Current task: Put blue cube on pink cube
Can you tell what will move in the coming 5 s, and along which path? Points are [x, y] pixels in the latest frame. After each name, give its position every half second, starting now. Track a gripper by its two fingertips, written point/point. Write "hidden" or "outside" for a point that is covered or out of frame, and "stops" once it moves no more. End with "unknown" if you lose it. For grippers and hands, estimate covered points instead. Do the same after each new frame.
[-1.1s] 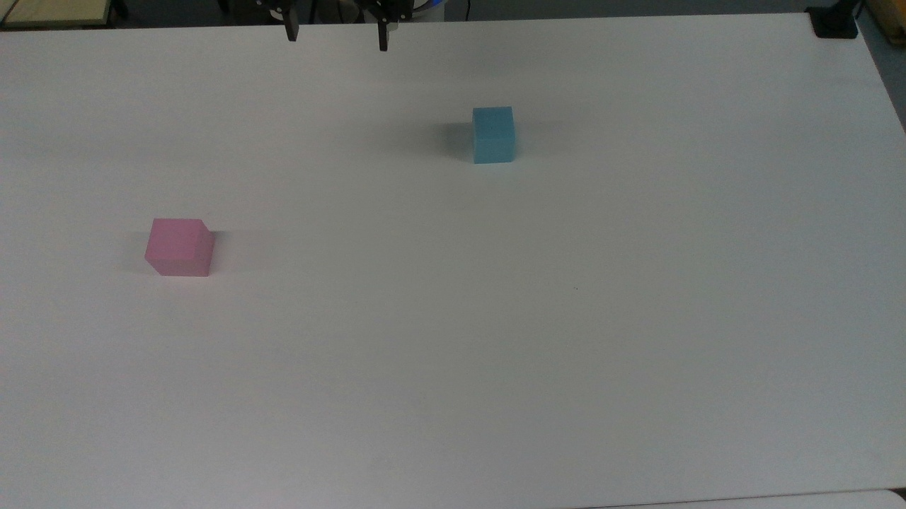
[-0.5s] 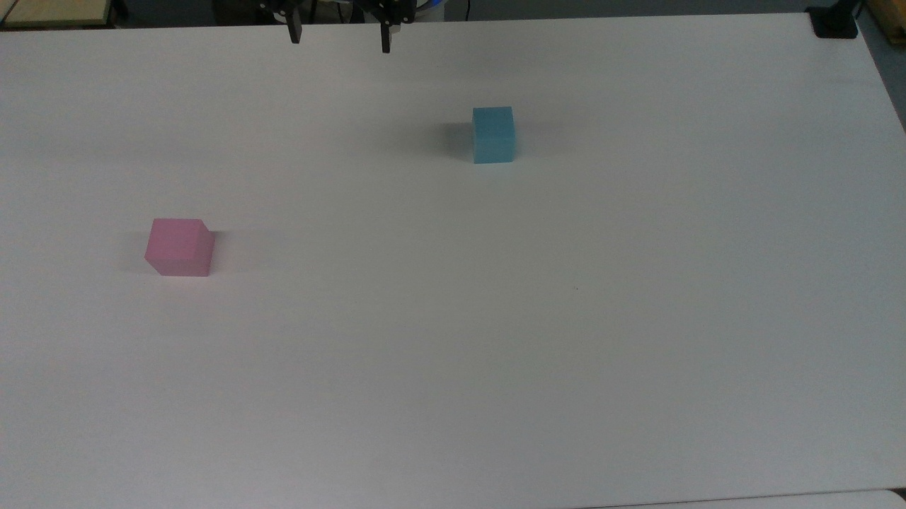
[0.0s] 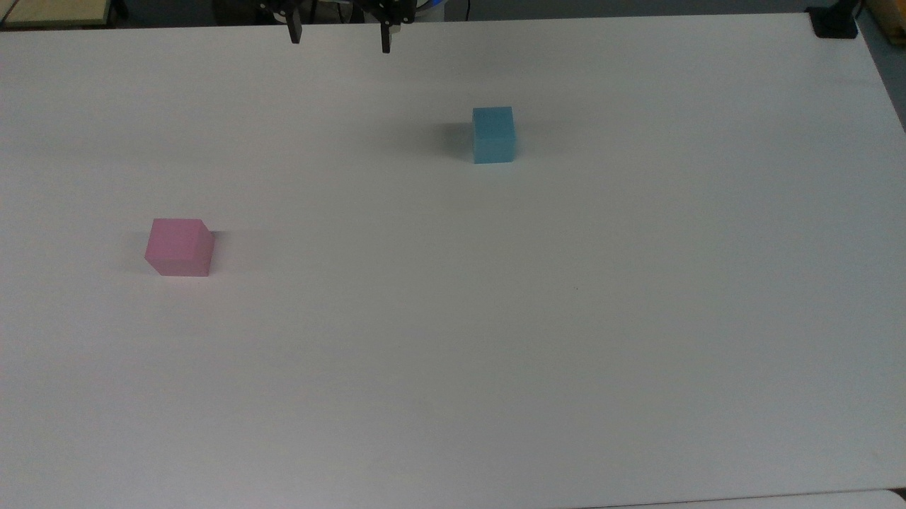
blue cube: [493, 134] [493, 134] [493, 134] [493, 134] [493, 134] [493, 134] [493, 134] [493, 134] [493, 134] [498, 129] [468, 65]
black two-finger gripper: [296, 42]/[386, 52] [303, 44]/[393, 53] [313, 45]/[402, 53] [313, 44]/[402, 52] outside outside [444, 70]/[513, 67] [459, 120]/[522, 119] [468, 137]/[522, 136] [476, 133]/[520, 130] [442, 72]/[494, 70]

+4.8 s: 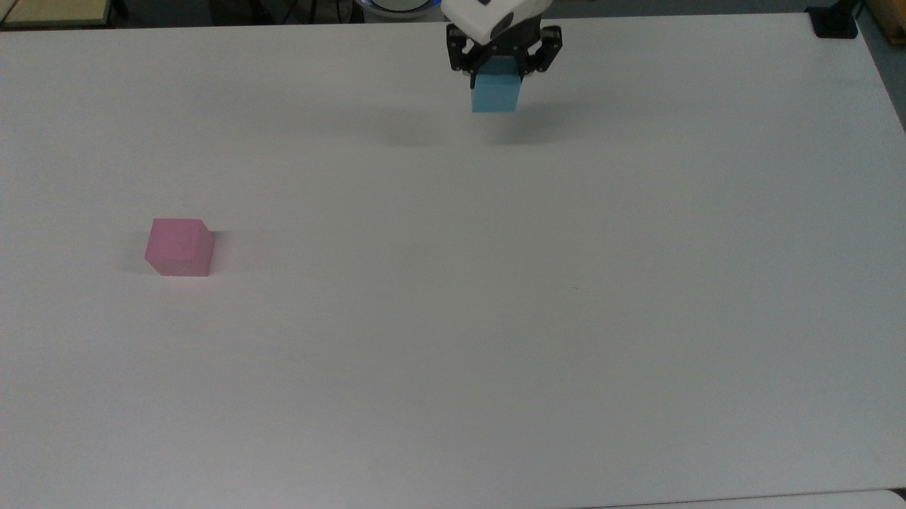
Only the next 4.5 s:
blue cube: [497, 81] [431, 46] [217, 77] [170, 128] [171, 200] [174, 224] [167, 226] stops
black two-finger gripper: [473, 88]/[521, 83] [403, 53]/[459, 53] [186, 84]/[245, 88] [142, 132]/[197, 140] [143, 200]/[194, 209] [145, 224]/[195, 233] [141, 226]/[191, 235] [129, 208]/[195, 213] [156, 140]/[240, 144] [226, 41]/[319, 51]

